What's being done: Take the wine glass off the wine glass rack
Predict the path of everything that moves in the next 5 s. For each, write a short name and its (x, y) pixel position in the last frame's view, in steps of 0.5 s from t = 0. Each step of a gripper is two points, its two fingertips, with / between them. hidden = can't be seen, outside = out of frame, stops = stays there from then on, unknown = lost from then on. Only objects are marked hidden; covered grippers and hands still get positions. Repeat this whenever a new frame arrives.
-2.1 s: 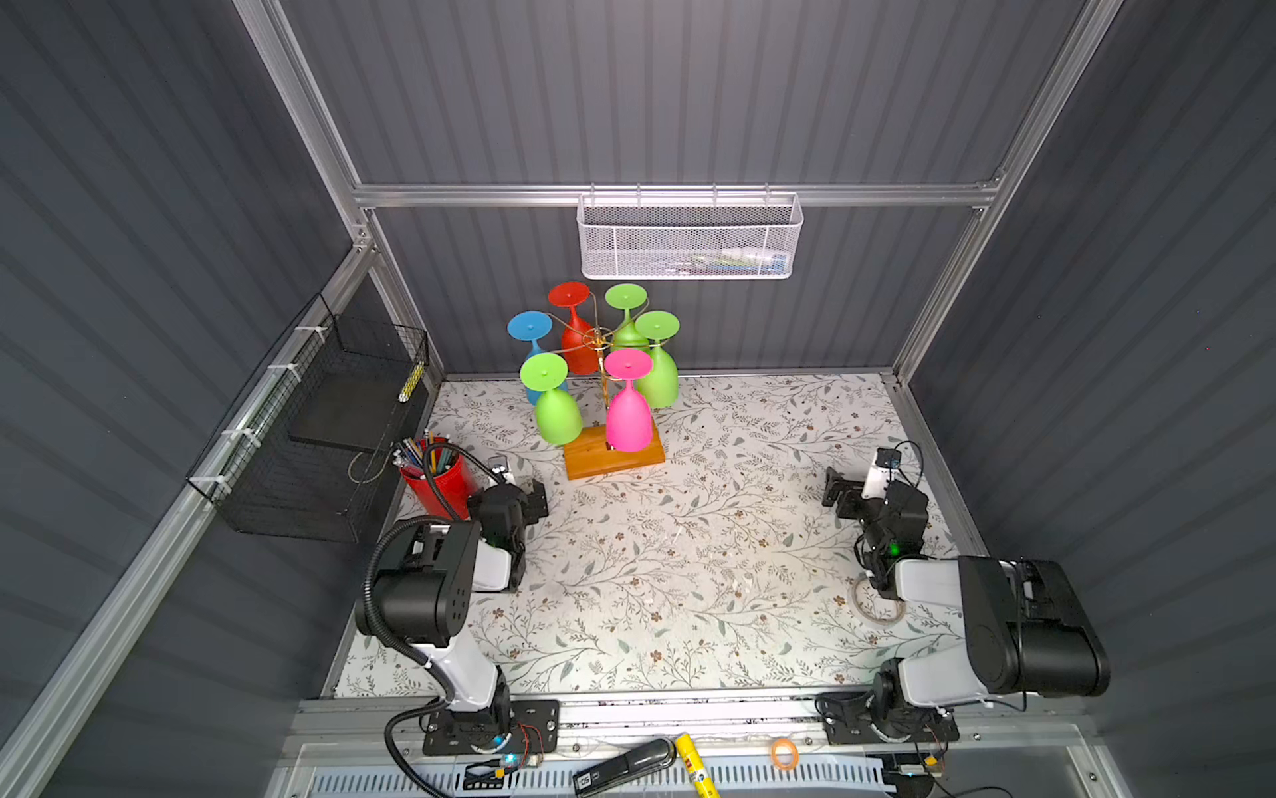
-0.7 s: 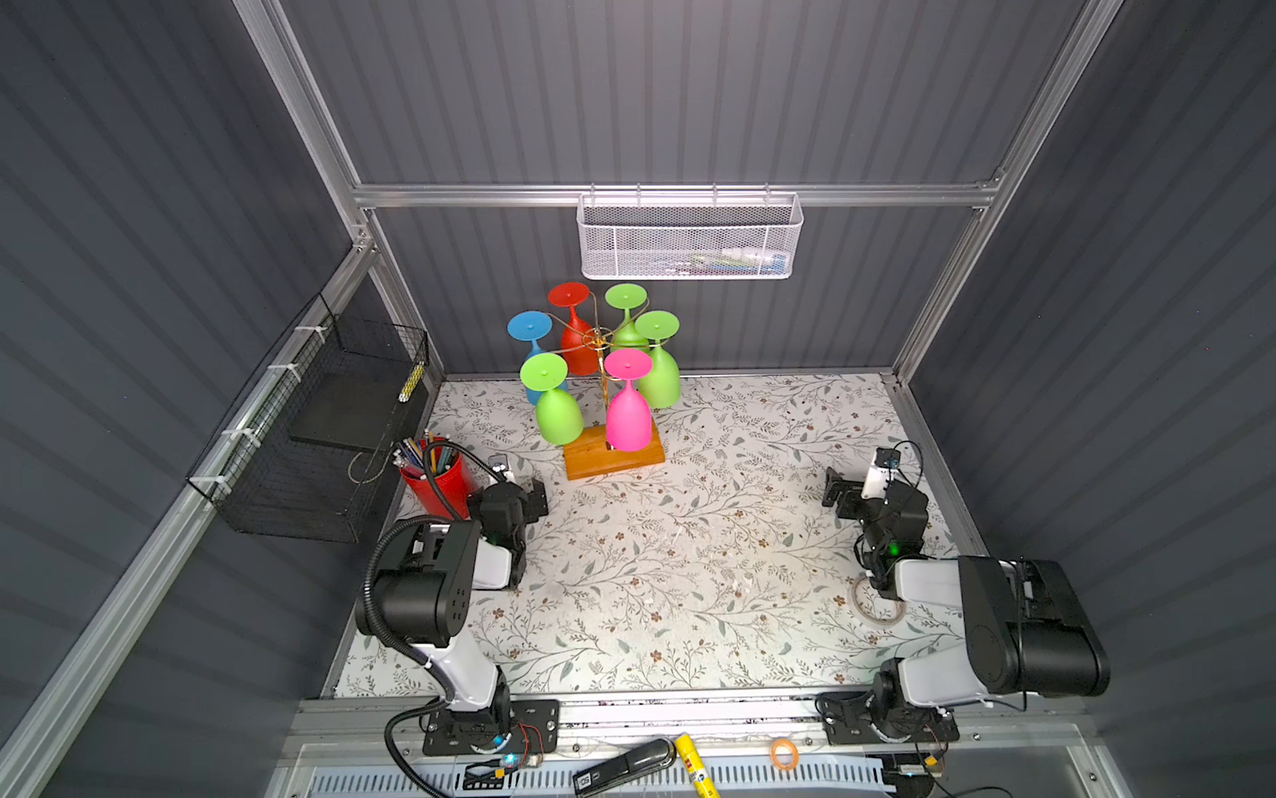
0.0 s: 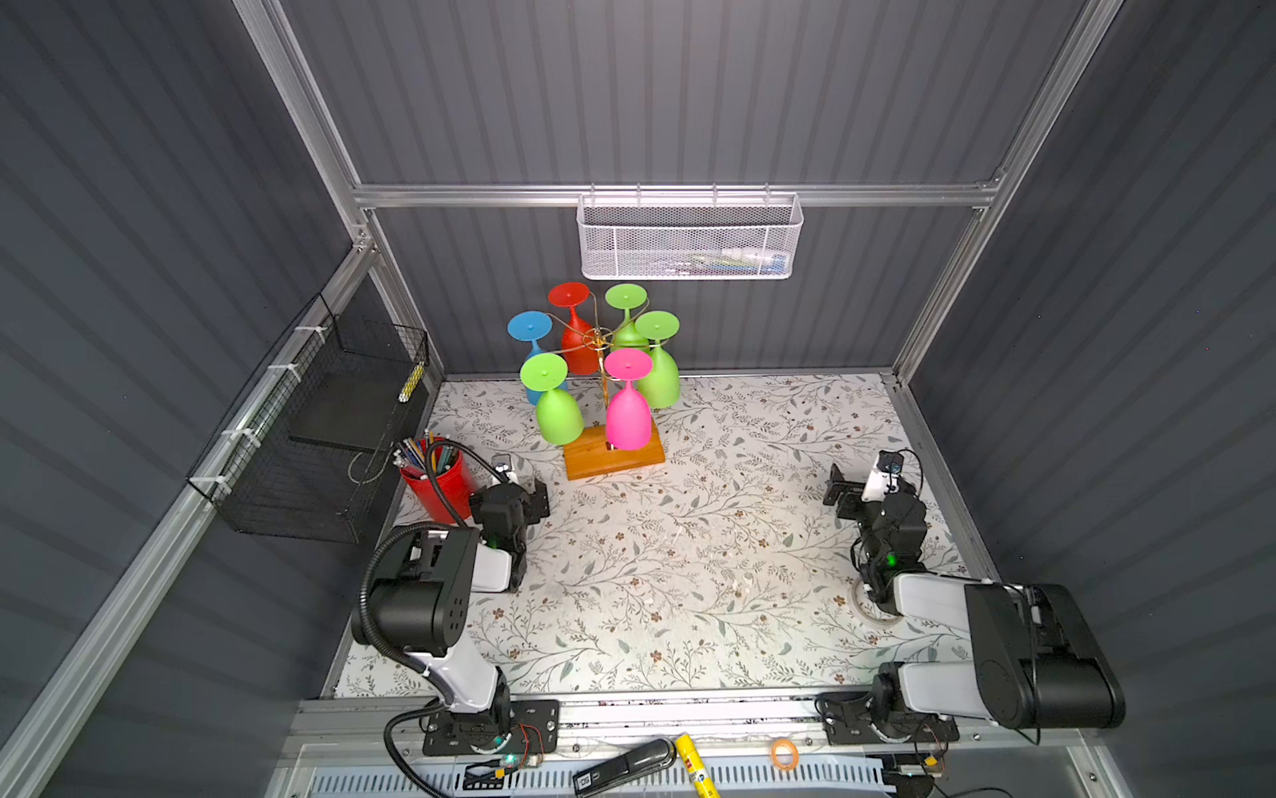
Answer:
robot's left gripper: (489, 487)/(536, 481) (475, 461)/(525, 449) (457, 468)/(509, 448) (456, 464)/(511, 440) (494, 427)/(539, 398) (513, 403)/(528, 370) (531, 382)/(535, 364) (535, 383)/(537, 374) (532, 377)/(532, 376) (531, 374)/(531, 373) (524, 372)/(524, 371)
robot's right gripper: (833, 467)/(883, 472) (830, 465)/(884, 471) (840, 455)/(897, 463) (800, 441)/(857, 440) (754, 444)/(809, 429) (742, 445)/(797, 422) (727, 442)/(781, 416) (716, 446)/(769, 418) stops

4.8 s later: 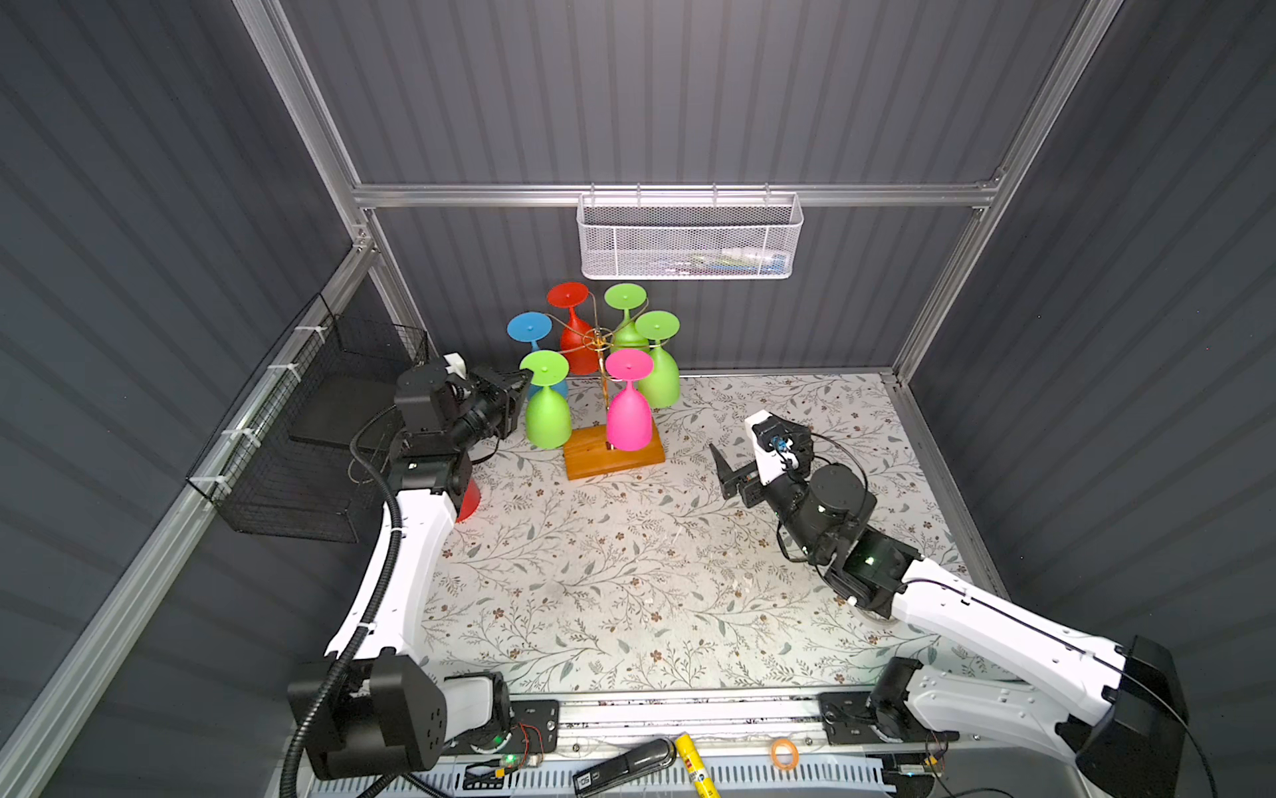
green wine glass: (546, 405) (536, 397) (550, 389) (574, 385) (570, 402) (570, 419) (613, 446) (697, 473) (776, 483) (787, 477) (782, 468)
robot's left gripper: (529, 372)/(529, 372) (518, 364)/(518, 363) (535, 356)/(535, 355) (559, 353)/(559, 353) (554, 367)/(554, 366) (551, 392)/(551, 392) (592, 420)/(592, 420) (715, 464)/(715, 464) (800, 493)/(801, 494) (815, 534)/(815, 535) (791, 530)/(791, 530)
robot's right gripper: (711, 445)/(766, 416) (714, 441)/(769, 413) (714, 441)/(770, 413) (722, 436)/(780, 410) (724, 439)/(782, 415) (730, 448)/(787, 427) (783, 444)/(838, 446) (825, 454)/(876, 475) (881, 468)/(923, 506) (883, 471)/(914, 514) (873, 478)/(897, 517)

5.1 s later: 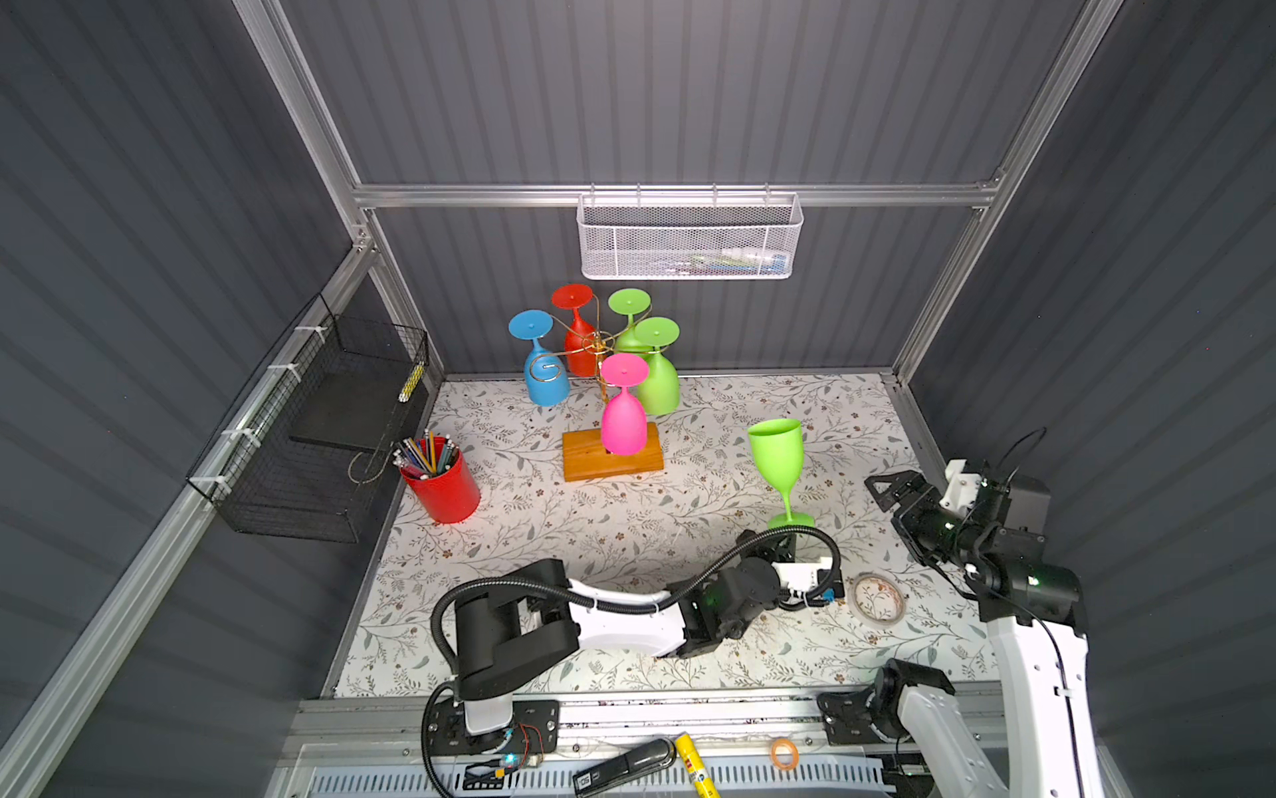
green wine glass: (782, 467) (785, 467) (789, 467) (786, 464) (781, 460) (776, 456) (782, 442) (794, 438) (800, 443) (803, 437) (808, 433)
robot's left gripper: (794, 529)/(794, 530) (802, 526)/(802, 527) (804, 525)/(804, 525) (804, 522)/(804, 523) (806, 517)/(806, 518) (800, 508)/(807, 524) (777, 483)/(797, 515) (779, 433)/(804, 469) (787, 401)/(812, 423) (799, 413)/(814, 420) (810, 413)/(817, 414)
robot's right gripper: (867, 481)/(891, 518) (826, 497)/(842, 523) (816, 493)/(825, 513) (812, 498)/(817, 509) (814, 495)/(815, 497) (816, 491)/(817, 492) (820, 469)/(821, 470) (832, 464)/(832, 465) (831, 463)/(831, 464) (833, 457)/(834, 458) (839, 454)/(839, 455)

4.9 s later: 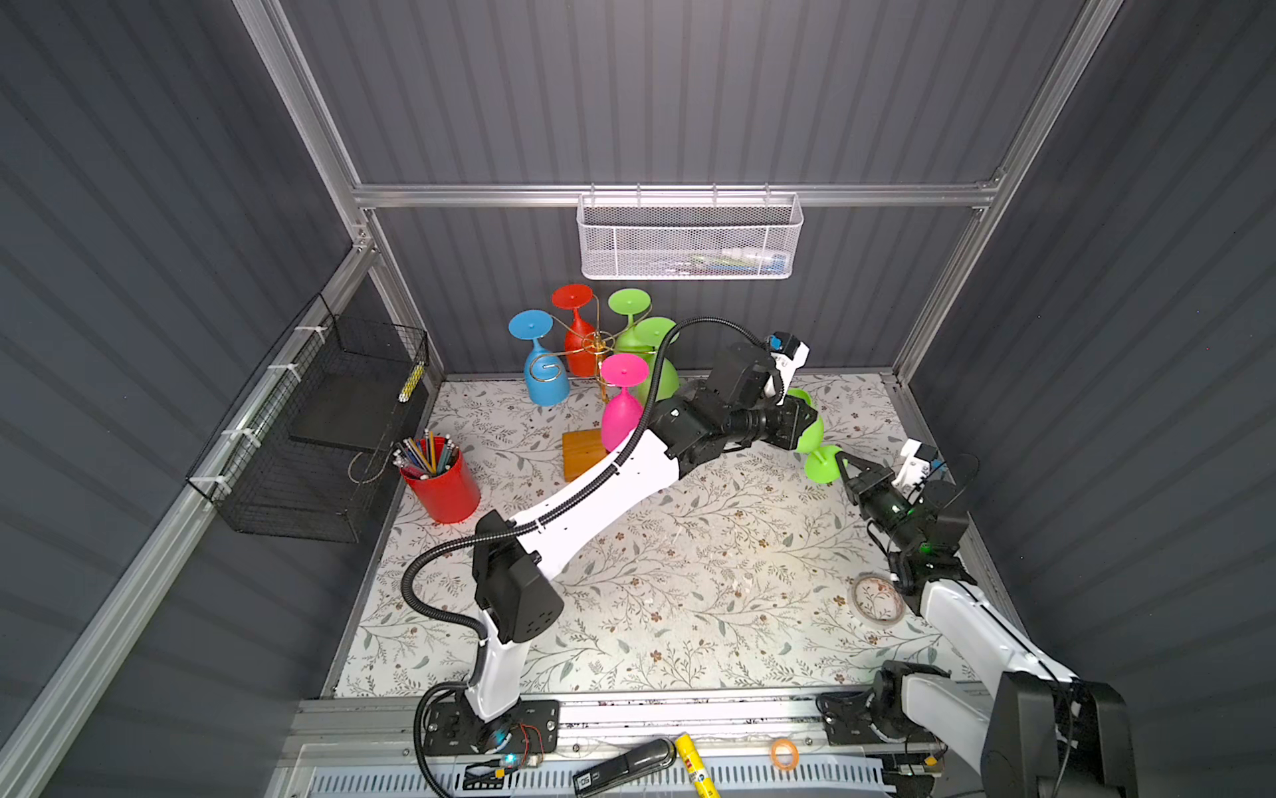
green wine glass: (807, 433) (812, 431) (786, 415) (744, 409) (728, 420) (721, 423) stops
robot's left gripper: (809, 413)/(817, 415) (816, 409)/(817, 409) (801, 393)/(801, 393) (760, 400)/(760, 400) (748, 413)/(748, 414) (742, 416)/(743, 416) (728, 408)/(753, 419) (729, 397)/(763, 412) (736, 341)/(776, 357) (704, 310)/(749, 329) (597, 328)/(643, 340)
robot's right gripper: (838, 455)/(838, 456) (841, 456)/(841, 457) (847, 441)/(863, 467) (837, 437)/(864, 459) (811, 444)/(843, 461) (803, 447)/(837, 463) (802, 447)/(837, 462) (797, 448)/(834, 460) (789, 443)/(828, 448) (754, 425)/(792, 426) (688, 415)/(721, 418)

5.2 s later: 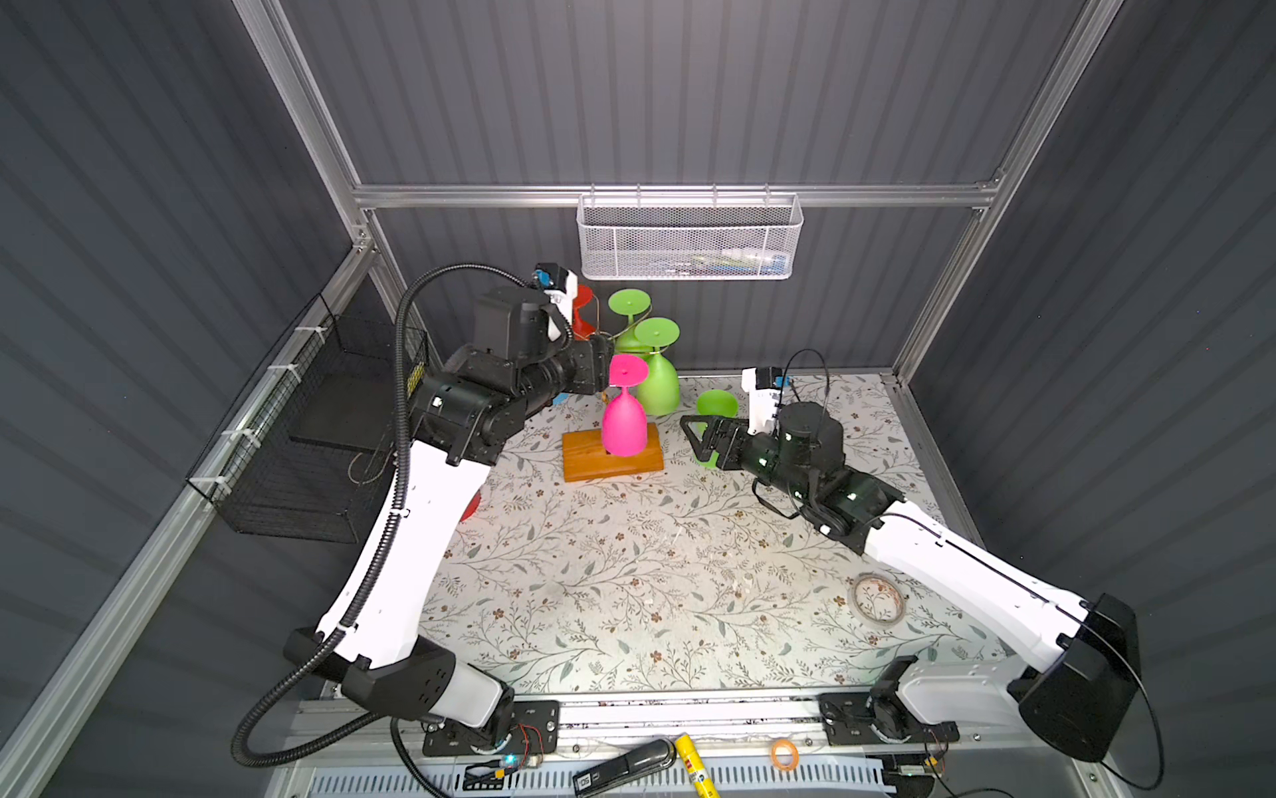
robot's left gripper: (570, 344)/(611, 347) (585, 349)/(609, 340) (594, 355)/(612, 345) (597, 359)/(613, 347) (603, 360)/(617, 348) stops

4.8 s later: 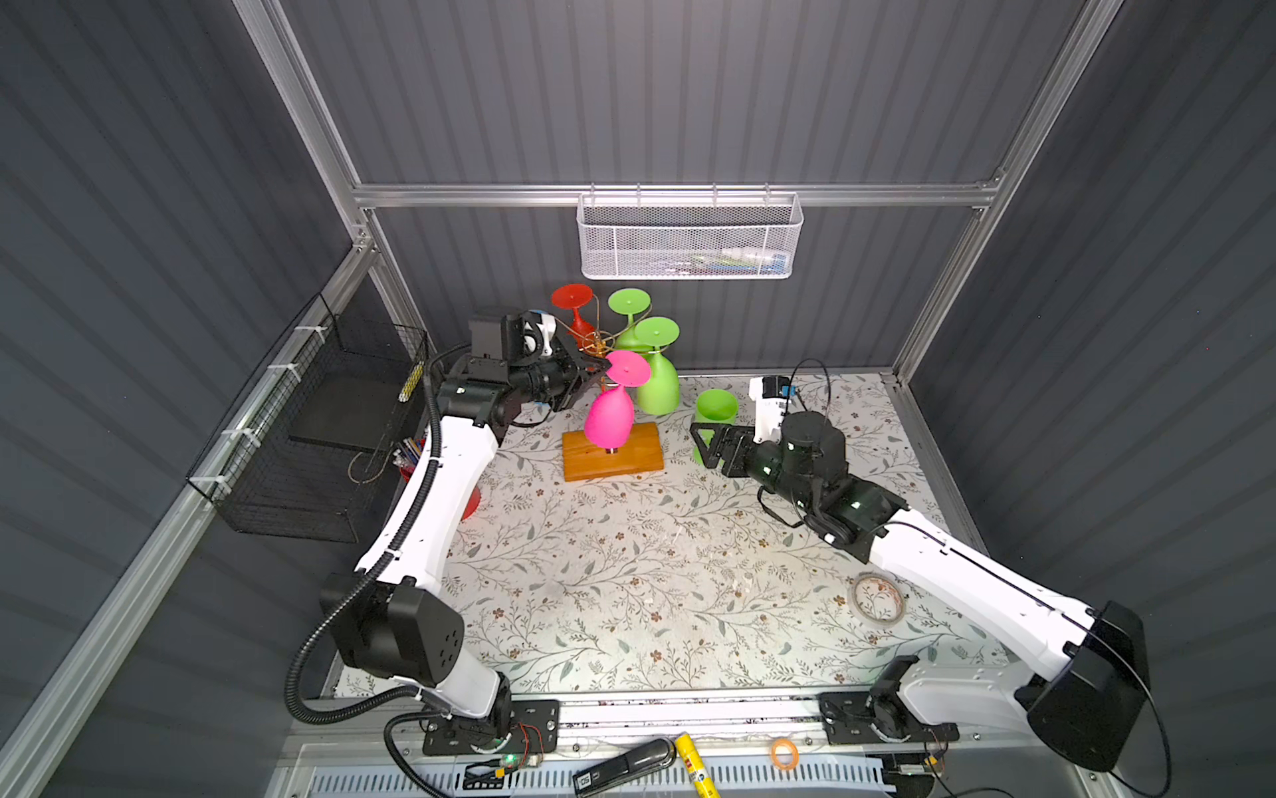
pink wine glass: (616, 403) (615, 403) (608, 402) (602, 403) (602, 398) (610, 394) (626, 390) (636, 396) (645, 413) (679, 450) (722, 493)
robot's left gripper: (608, 364)/(608, 363) (608, 363)/(608, 363) (598, 363)/(598, 362) (586, 364)/(586, 364) (587, 355)/(587, 355) (599, 350)/(599, 350) (620, 351)/(621, 351) (633, 359)/(633, 359) (634, 378)/(634, 378) (678, 427)/(679, 427) (749, 505)/(750, 505)
robot's right gripper: (692, 427)/(725, 430) (693, 426)/(726, 429) (693, 426)/(727, 429) (693, 427)/(727, 430) (694, 428)/(728, 430) (694, 427)/(729, 430) (700, 426)/(734, 429) (714, 424)/(747, 429) (725, 430)/(758, 438) (762, 444)/(794, 460) (806, 463)/(833, 488)

